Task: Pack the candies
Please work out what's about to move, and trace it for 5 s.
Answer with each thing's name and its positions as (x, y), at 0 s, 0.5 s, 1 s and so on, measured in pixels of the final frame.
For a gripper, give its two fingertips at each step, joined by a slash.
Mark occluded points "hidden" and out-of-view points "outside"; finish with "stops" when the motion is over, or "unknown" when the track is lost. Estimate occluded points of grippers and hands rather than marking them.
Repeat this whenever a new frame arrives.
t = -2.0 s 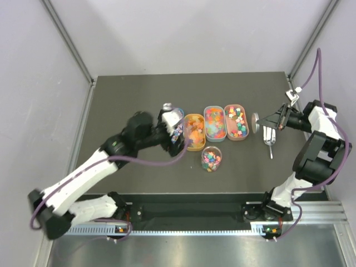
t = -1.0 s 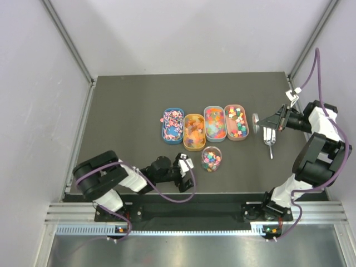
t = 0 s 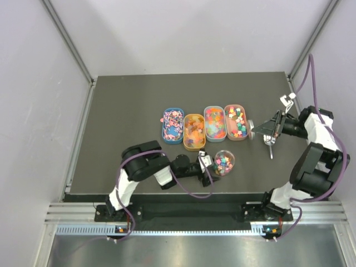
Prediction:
clear jar of candies: (224, 163) (228, 160) (229, 159) (225, 155) (224, 153) stops
round silver jar lid: (251, 130) (249, 134) (242, 132) (232, 121) (228, 118) (225, 133) (221, 150) (222, 148) (223, 135) (222, 138) (222, 141)
robot's left gripper: (215, 161)/(220, 178) (225, 157)/(230, 173) (224, 157)/(230, 171) (218, 155)/(226, 167) (217, 153)/(225, 165) (216, 151)/(225, 163) stops
robot's right gripper: (252, 130)/(252, 130) (250, 133)/(250, 133) (242, 134)/(242, 134) (233, 125)/(233, 125) (229, 110)/(229, 110) (231, 119)/(231, 119) (221, 147)/(221, 147) (227, 142)/(227, 142) (233, 133)/(233, 134) (232, 140)/(232, 140) (231, 144)/(231, 144)

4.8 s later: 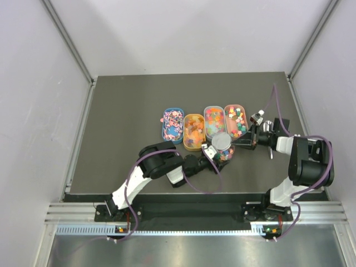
clear jar of candies: (224, 151) (224, 149) (225, 143) (226, 142) (231, 159) (233, 164) (236, 169) (234, 160) (232, 155) stops
round silver jar lid: (221, 141) (222, 143) (225, 139) (226, 138) (232, 155) (235, 161) (237, 166) (234, 156) (233, 151) stops
robot's left gripper: (217, 150)/(226, 161) (217, 148)/(227, 159) (216, 144)/(227, 154) (219, 144)/(229, 154) (222, 154)/(231, 167) (229, 169)/(234, 183) (229, 168)/(235, 183) (229, 162)/(233, 177) (224, 152)/(229, 166) stops
robot's right gripper: (232, 142)/(232, 142) (233, 145)/(233, 145) (236, 141)/(236, 141) (248, 107)/(247, 111) (251, 67)/(247, 73) (241, 67)/(237, 73) (247, 14)/(263, 3) (238, 127)/(238, 109) (238, 146)/(228, 127) (234, 154)/(221, 137) (234, 156)/(223, 139)

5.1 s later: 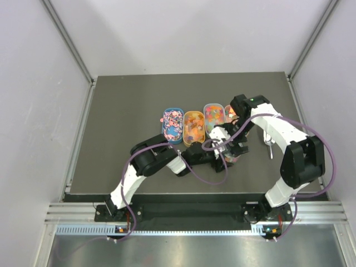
robot's right gripper: (235, 156)/(224, 140) (237, 157)/(227, 141) (235, 148)/(226, 131) (237, 133)/(232, 113) (240, 158)/(232, 139) (239, 159)/(230, 142) (241, 154)/(232, 136) (243, 142)/(237, 124) (240, 151)/(232, 134) (240, 153)/(233, 136) (241, 146)/(234, 128)

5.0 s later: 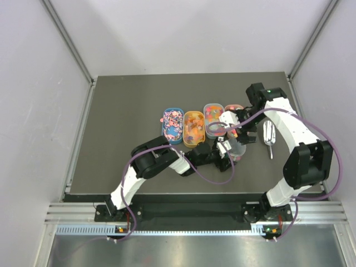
clear jar of candies: (235, 151) (235, 151) (235, 151) (235, 151) (236, 152) (236, 153) (237, 155) stops
round silver jar lid: (236, 146) (236, 146) (236, 146) (236, 147) (237, 147) (237, 148) (239, 151) stops
robot's left gripper: (227, 152)/(233, 165) (227, 152)/(233, 165) (227, 152)/(233, 165) (227, 152)/(234, 165) (227, 152)/(234, 166) (228, 152)/(234, 166) (231, 155)/(236, 169) (232, 158)/(236, 172) (231, 158)/(233, 171) (230, 157)/(231, 171) (230, 154)/(233, 168)
robot's right gripper: (242, 144)/(235, 126) (246, 147)/(236, 129) (242, 151)/(232, 134) (244, 154)/(233, 137) (242, 156)/(232, 139) (241, 155)/(233, 140) (243, 160)/(236, 144) (242, 163)/(239, 146) (236, 161)/(239, 148) (234, 163)/(240, 150) (239, 161)/(242, 144)

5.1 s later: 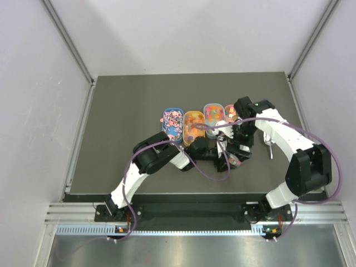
clear jar of candies: (236, 156) (236, 156) (236, 151) (235, 144) (234, 137) stops
round silver jar lid: (240, 151) (261, 164) (267, 172) (268, 172) (269, 173) (269, 173) (268, 173) (265, 174) (263, 174) (261, 178) (260, 181)
robot's left gripper: (230, 154)/(233, 168) (231, 154)/(233, 168) (229, 152)/(233, 165) (225, 143)/(231, 155) (226, 142)/(232, 153) stops
robot's right gripper: (241, 161)/(242, 144) (243, 161)/(239, 143) (264, 170)/(263, 153) (264, 176)/(263, 164) (262, 176)/(262, 168) (262, 173)/(262, 168) (259, 182)/(259, 178) (258, 182)/(258, 181) (260, 175)/(260, 175) (263, 162)/(264, 160) (260, 174)/(260, 169)

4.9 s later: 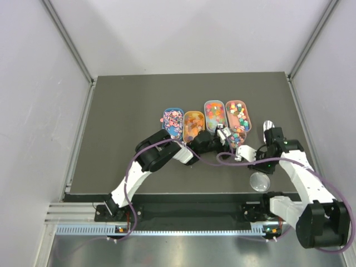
clear jar of candies: (236, 137) (236, 137) (236, 137) (240, 141) (246, 149) (249, 154) (248, 153) (244, 151) (229, 148) (230, 147) (233, 146)
round silver jar lid: (260, 181) (259, 180) (259, 177) (261, 173) (264, 169) (268, 173) (268, 173) (263, 171) (260, 168) stops
robot's left gripper: (228, 141)/(235, 154) (228, 141)/(235, 154) (228, 141)/(235, 154) (228, 142)/(235, 153) (236, 152)/(244, 164) (240, 158)/(247, 170) (240, 157)/(247, 169) (239, 157)/(246, 169) (222, 155)/(231, 164) (225, 152)/(237, 159) (224, 153)/(238, 160)
robot's right gripper: (260, 173)/(261, 168) (258, 177)/(258, 173) (259, 173)/(259, 170) (264, 164)/(265, 161) (261, 174)/(261, 169) (259, 181)/(259, 176) (260, 179)/(261, 174) (256, 179)/(257, 177) (263, 173)/(263, 172) (263, 167)/(264, 161) (268, 166)/(269, 159)

